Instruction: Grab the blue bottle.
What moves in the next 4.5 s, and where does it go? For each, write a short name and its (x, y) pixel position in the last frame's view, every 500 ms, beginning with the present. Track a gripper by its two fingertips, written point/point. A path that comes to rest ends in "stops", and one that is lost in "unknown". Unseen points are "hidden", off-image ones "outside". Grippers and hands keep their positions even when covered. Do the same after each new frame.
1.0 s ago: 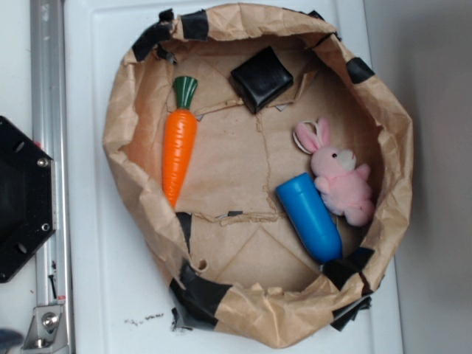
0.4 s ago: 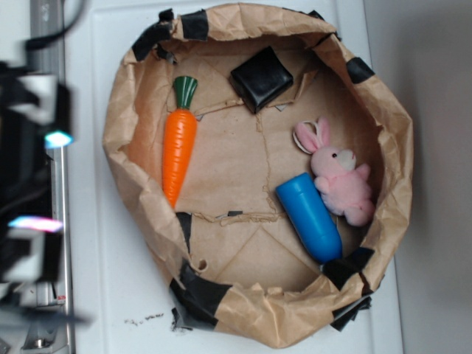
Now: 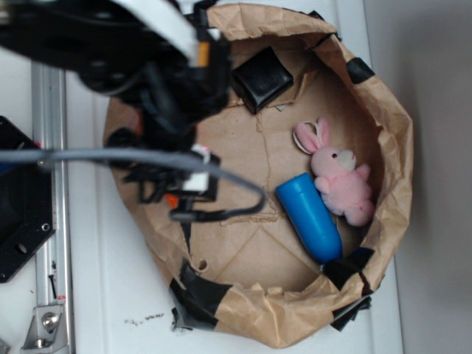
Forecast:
blue bottle: (310, 219) (320, 232) (330, 244) (322, 235) (318, 230) (318, 230) hidden hidden (288, 260) (272, 219)
pink plush bunny: (339, 176) (350, 181) (361, 185) (354, 183) (350, 182) (350, 182) hidden hidden (331, 181) (343, 179)
black robot gripper: (208, 92)/(205, 153) (268, 133)/(243, 181) (328, 173)/(280, 210) (313, 173)/(275, 213) (304, 167)/(274, 208) (308, 159)/(282, 200) (330, 190)/(294, 228) (340, 216)/(298, 253) (304, 225)/(277, 262) (277, 188)/(249, 233)

